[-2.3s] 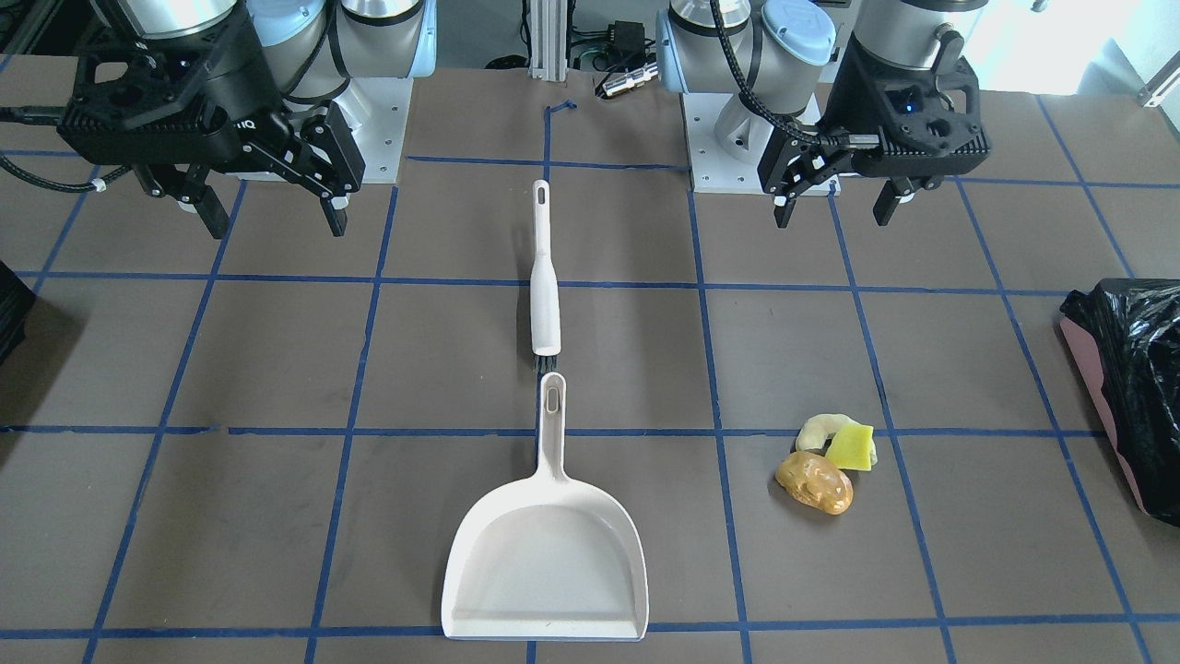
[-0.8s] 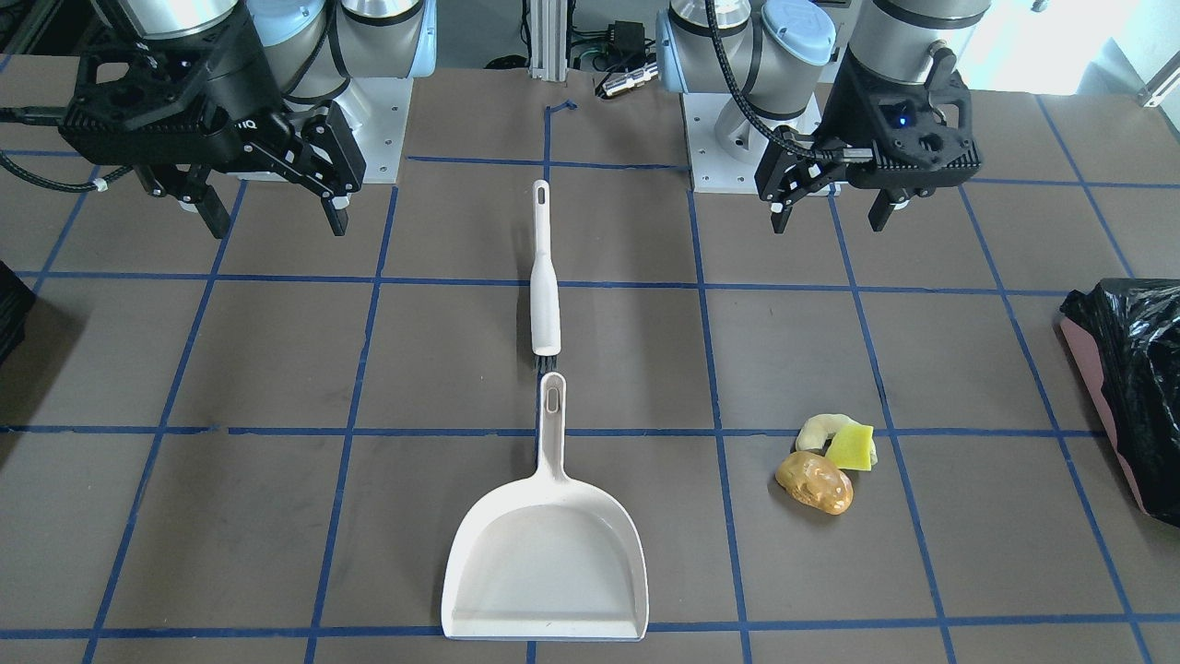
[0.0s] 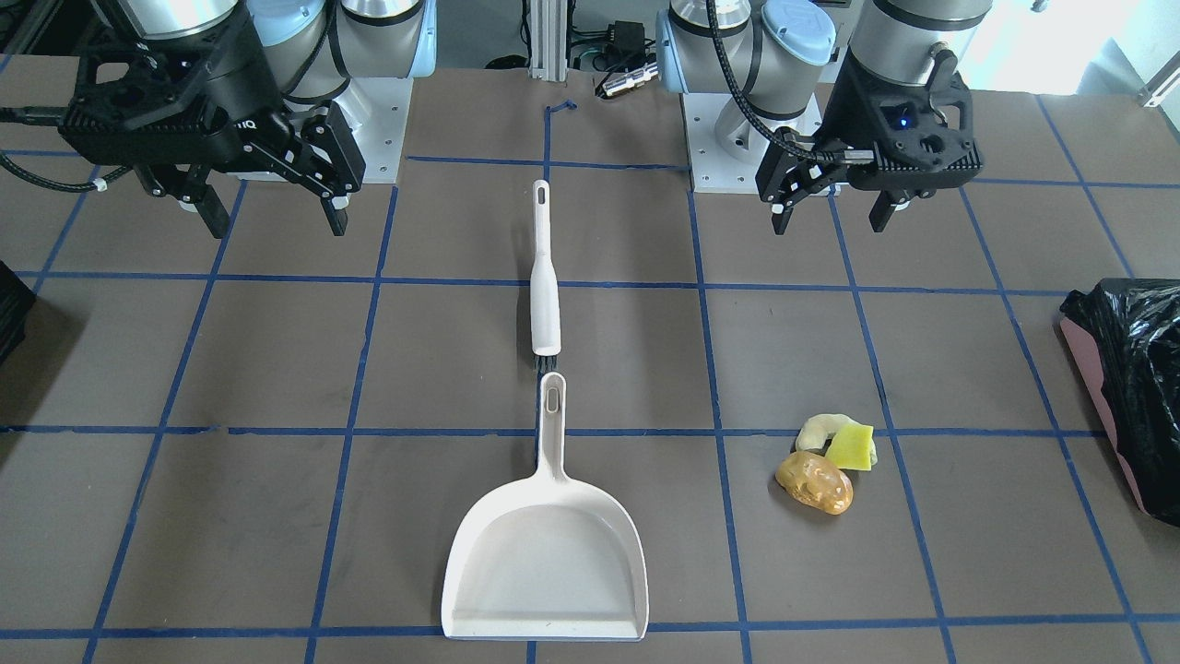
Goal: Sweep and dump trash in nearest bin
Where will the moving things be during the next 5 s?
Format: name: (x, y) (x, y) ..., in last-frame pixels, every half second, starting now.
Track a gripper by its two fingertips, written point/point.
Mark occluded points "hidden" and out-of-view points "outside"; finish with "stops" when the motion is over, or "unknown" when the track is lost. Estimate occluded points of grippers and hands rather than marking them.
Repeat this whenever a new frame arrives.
white dustpan: (546, 540) (546, 540) (546, 540) (546, 540) (546, 540) (546, 540) (546, 540) (545, 540) (543, 540) (540, 540) (601, 554)
robot's left gripper: (868, 228)/(780, 230) (868, 229)/(779, 231) (868, 237)/(779, 239) (860, 312)/(772, 316) (782, 385)/(695, 385) (698, 446)/(617, 443) (624, 447)/(548, 443) (597, 433)/(529, 426) (583, 429)/(525, 421) (563, 428)/(539, 425) (573, 428)/(548, 424)
robot's right gripper: (338, 228)/(229, 229) (338, 228)/(229, 229) (338, 228)/(229, 229) (347, 226)/(241, 226) (428, 198)/(337, 198) (503, 186)/(424, 191) (542, 199)/(474, 202) (549, 211)/(489, 215) (565, 206)/(508, 212) (570, 206)/(514, 210) (562, 208)/(519, 209)

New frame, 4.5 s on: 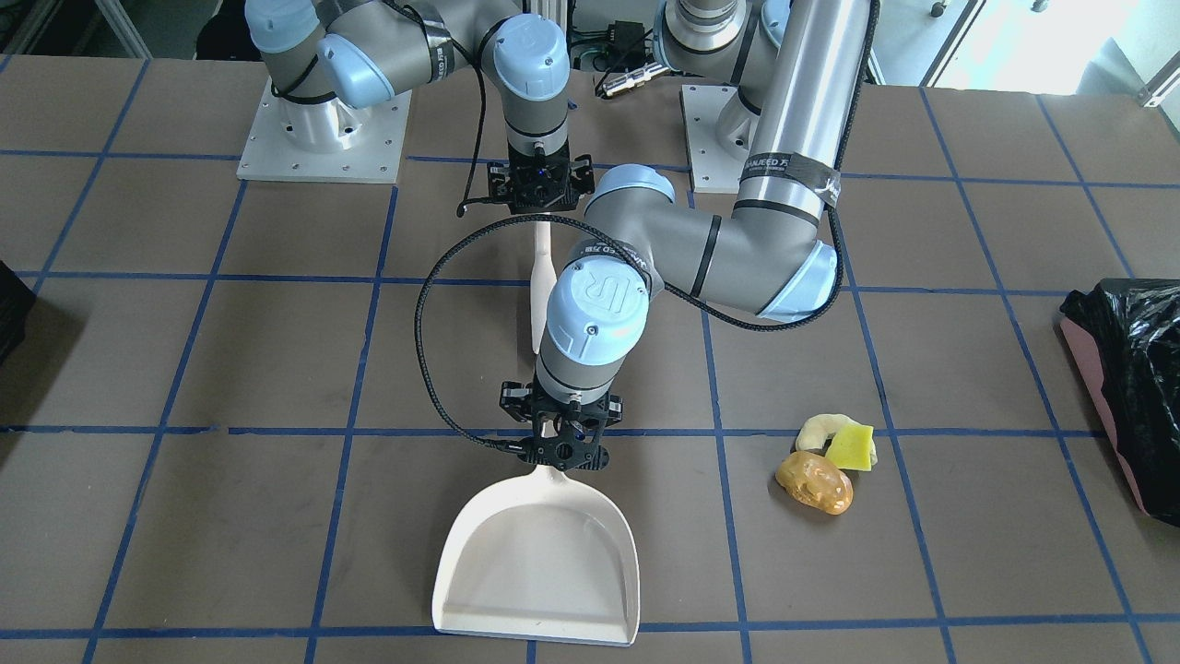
white hand brush: (546, 284) (546, 284) (546, 284) (539, 283) (525, 281) (537, 289) (565, 303) (598, 318) (669, 337) (720, 354) (749, 370)
white dustpan: (540, 540) (606, 555) (673, 570) (726, 555) (768, 513) (832, 470) (910, 425) (980, 388) (990, 413) (989, 434) (975, 452)
robot's left gripper: (563, 428)/(539, 425) (576, 429)/(551, 425) (679, 455)/(652, 450) (775, 446)/(748, 436) (853, 424)/(831, 405) (962, 406)/(945, 383) (1054, 380)/(1041, 357) (1106, 371)/(1096, 348) (1118, 398)/(1110, 375) (1123, 433)/(1113, 409) (1092, 461)/(1083, 436)
robot's right gripper: (569, 206)/(514, 210) (560, 208)/(521, 209) (551, 209)/(533, 209) (550, 210)/(533, 210) (551, 205)/(534, 203) (569, 207)/(553, 201) (611, 227)/(597, 216) (679, 254)/(665, 242) (746, 273)/(732, 262) (797, 282)/(782, 272) (827, 303)/(811, 295)

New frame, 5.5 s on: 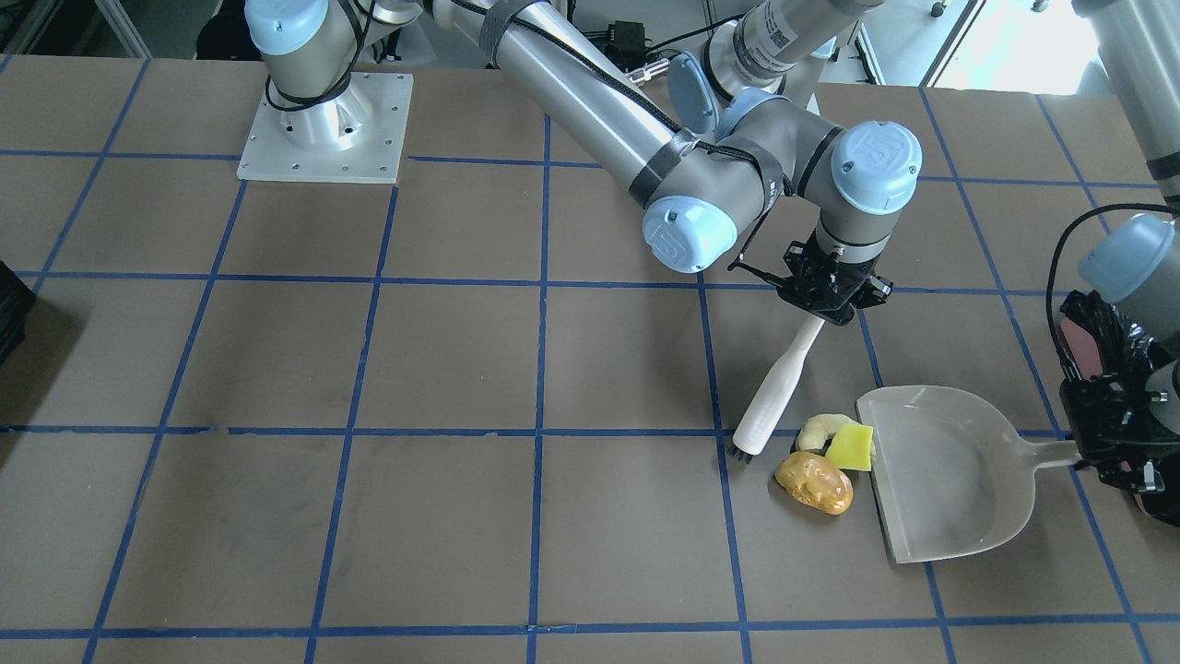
white hand brush: (778, 386) (823, 400) (869, 414) (838, 414) (788, 410) (720, 388) (613, 325) (546, 290) (542, 296) (541, 301) (543, 307)
white dustpan: (961, 470) (960, 471) (959, 472) (959, 472) (960, 471) (981, 457) (1044, 416) (1102, 374) (1153, 332) (1178, 310) hidden
brown potato: (813, 483) (877, 492) (940, 502) (963, 502) (976, 501) (1006, 486) (1072, 443) (1112, 417) hidden hidden hidden
yellow sponge piece: (852, 446) (890, 447) (927, 448) (942, 452) (951, 458) (977, 448) (1039, 405) (1077, 380) hidden hidden hidden
pale curved food scrap: (826, 432) (868, 427) (910, 422) (919, 423) (920, 426) (939, 414) (998, 372) (1064, 335) (1140, 304) (1178, 288) hidden
robot's left gripper: (1077, 465)/(1069, 441) (1068, 467)/(1061, 443) (1068, 467)/(1060, 444) (1063, 468)/(1055, 444) (1061, 469)/(1053, 445) (1081, 450)/(1071, 426) (1147, 405)/(1135, 382) outside outside outside outside
robot's right gripper: (833, 306)/(816, 298) (845, 314)/(827, 308) (849, 312)/(830, 314) (844, 316)/(827, 323) (818, 302)/(799, 305) (706, 276)/(687, 277) (582, 217)/(564, 218) (548, 196)/(531, 195) (557, 206)/(540, 204) (560, 216)/(543, 214) (560, 222)/(544, 220)

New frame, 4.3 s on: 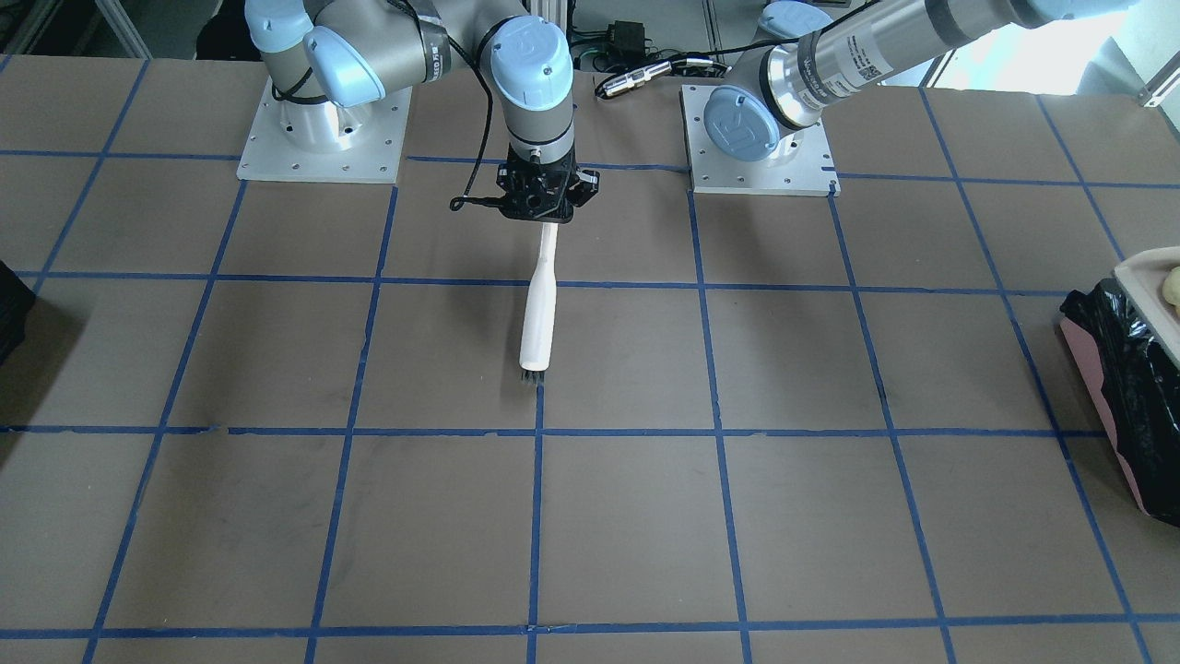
white dustpan: (1178, 310) hidden hidden hidden hidden hidden hidden hidden hidden (1117, 561) (1074, 576)
pale curved food scrap: (1178, 288) hidden hidden hidden (1169, 360) hidden hidden hidden hidden hidden hidden
robot's right gripper: (560, 212)/(543, 211) (560, 218)/(543, 216) (566, 227)/(540, 224) (575, 234)/(537, 231) (573, 233)/(523, 233) (491, 232)/(414, 235) (375, 236)/(290, 234) (361, 246)/(257, 243) (332, 229)/(226, 222) (333, 217)/(228, 210) (337, 201)/(234, 194)

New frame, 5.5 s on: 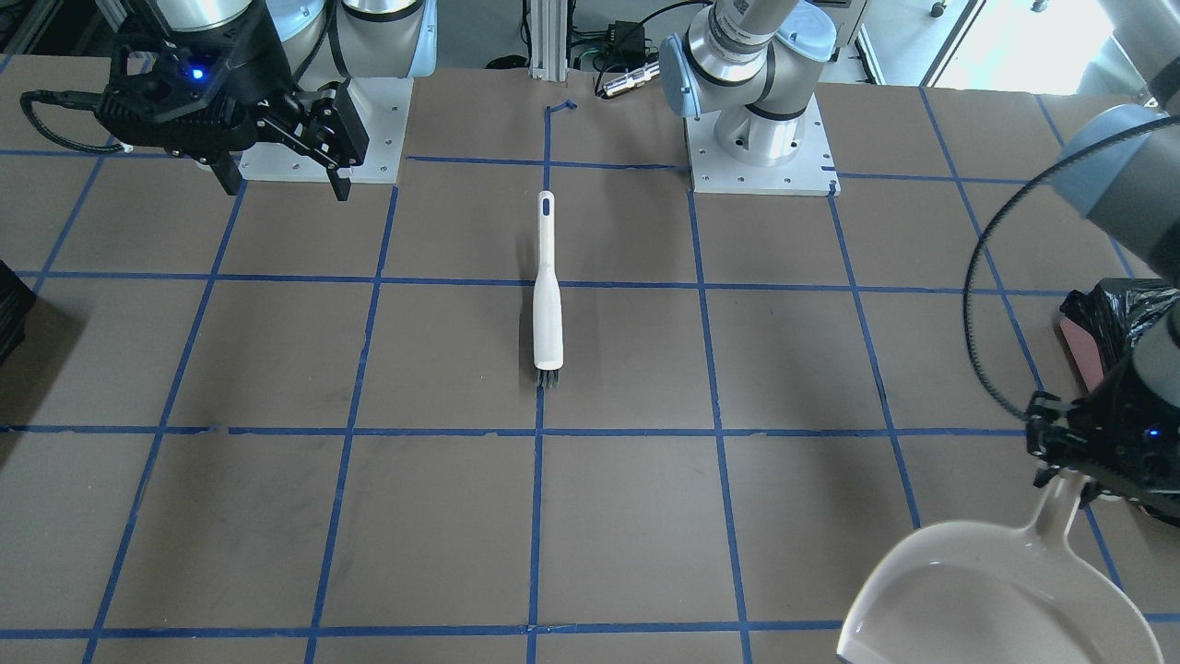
white dustpan: (1005, 601) (856, 596) (707, 591) (615, 582) (576, 569) (536, 556) (528, 555) stops
robot's left gripper: (1075, 499)/(1041, 483) (892, 493)/(860, 482) (732, 465)/(703, 457) (634, 450)/(607, 443) (584, 440)/(558, 435) (563, 432)/(538, 428) (561, 434)/(535, 430) (560, 437)/(535, 433) (565, 437)/(526, 431) (585, 433)/(511, 421) (661, 424)/(584, 419)

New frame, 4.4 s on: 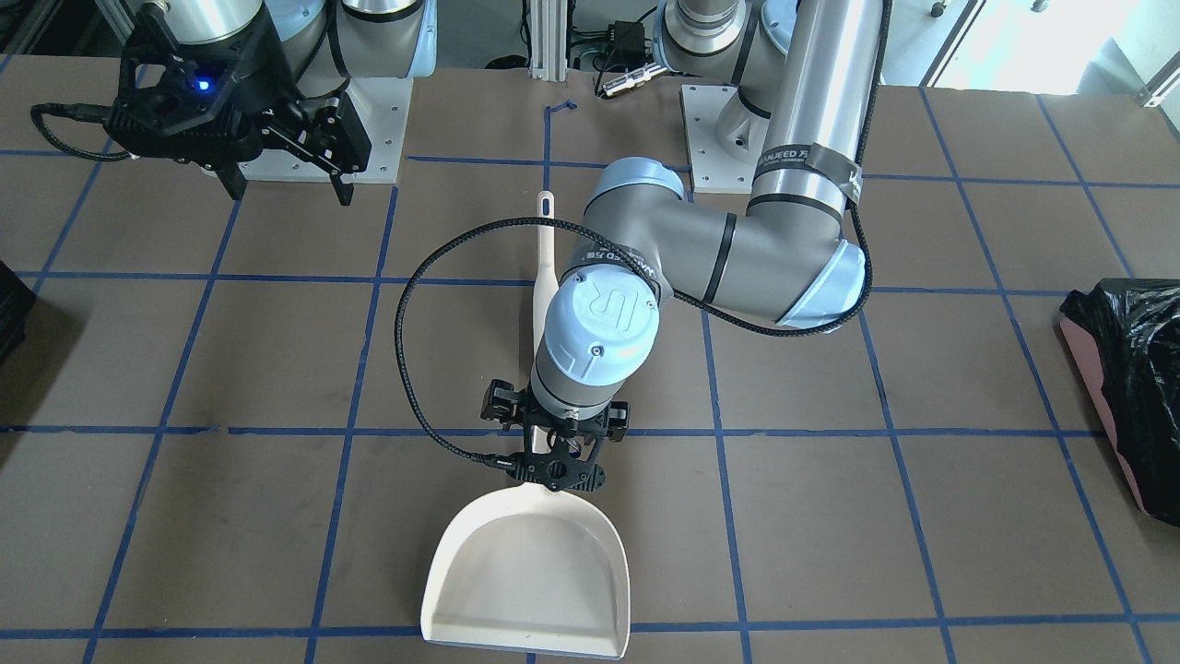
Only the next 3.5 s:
robot's left gripper: (583, 434)/(510, 422) (643, 428)/(567, 421) (735, 406)/(658, 407) (805, 349)/(725, 353) (827, 223)/(741, 224) (841, 176)/(752, 167) (872, 184)/(782, 171) (870, 186)/(782, 173)

